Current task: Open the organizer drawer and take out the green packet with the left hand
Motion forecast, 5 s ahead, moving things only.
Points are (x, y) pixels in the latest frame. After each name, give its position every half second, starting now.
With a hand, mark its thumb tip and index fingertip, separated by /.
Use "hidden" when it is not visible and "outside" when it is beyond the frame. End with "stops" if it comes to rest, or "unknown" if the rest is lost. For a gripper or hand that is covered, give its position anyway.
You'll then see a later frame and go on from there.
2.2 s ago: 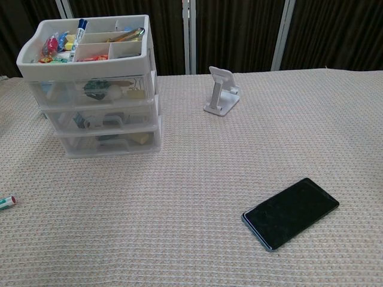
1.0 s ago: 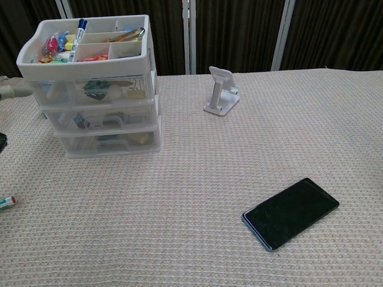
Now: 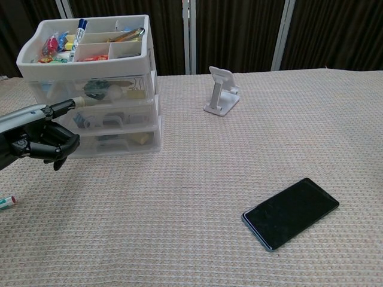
clear plastic drawer: (97, 83) (97, 83) (97, 83) (98, 82) (99, 84) (95, 90) (95, 91) (95, 91) (95, 91) (95, 92) (93, 99)
green packet: (97, 89) (97, 89) (97, 89) (99, 88) (100, 91) (97, 97) (96, 99) (96, 99) (96, 99) (96, 99) (95, 106)
left robot hand: (78, 137)/(98, 102) (88, 135)/(106, 101) (92, 131)/(110, 99) (98, 131)/(114, 99) (99, 132)/(118, 103) (91, 140)/(115, 111) (73, 147)/(101, 114) (44, 127)/(74, 83) (33, 113)/(63, 77) (38, 116)/(67, 97) (37, 122)/(68, 113)

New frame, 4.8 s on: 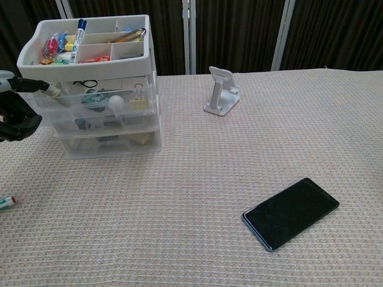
clear plastic drawer: (95, 93) (90, 106) (84, 114) (82, 117) stops
green packet: (96, 100) (93, 115) (89, 123) (87, 125) (87, 126) (87, 126) (87, 126) (87, 126) (88, 127) (92, 128) (90, 116)
left robot hand: (41, 117)/(70, 106) (31, 130)/(65, 123) (19, 135)/(57, 118) (11, 131)/(50, 90) (10, 121)/(39, 59) (27, 104)/(47, 63) (51, 104)/(63, 75) (68, 119)/(81, 93) (74, 129)/(90, 107) (82, 132)/(98, 116) (79, 122)/(92, 105)

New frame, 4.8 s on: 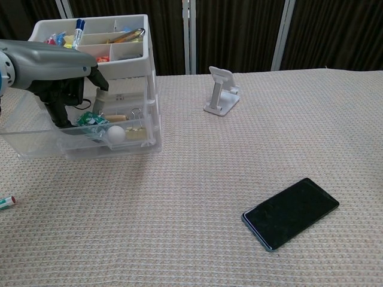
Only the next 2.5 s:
green packet: (92, 126) (86, 100) (41, 84) hidden (10, 157) (4, 142)
left robot hand: (82, 131)/(95, 115) (75, 109)/(87, 89) (29, 94)/(41, 71) outside outside outside

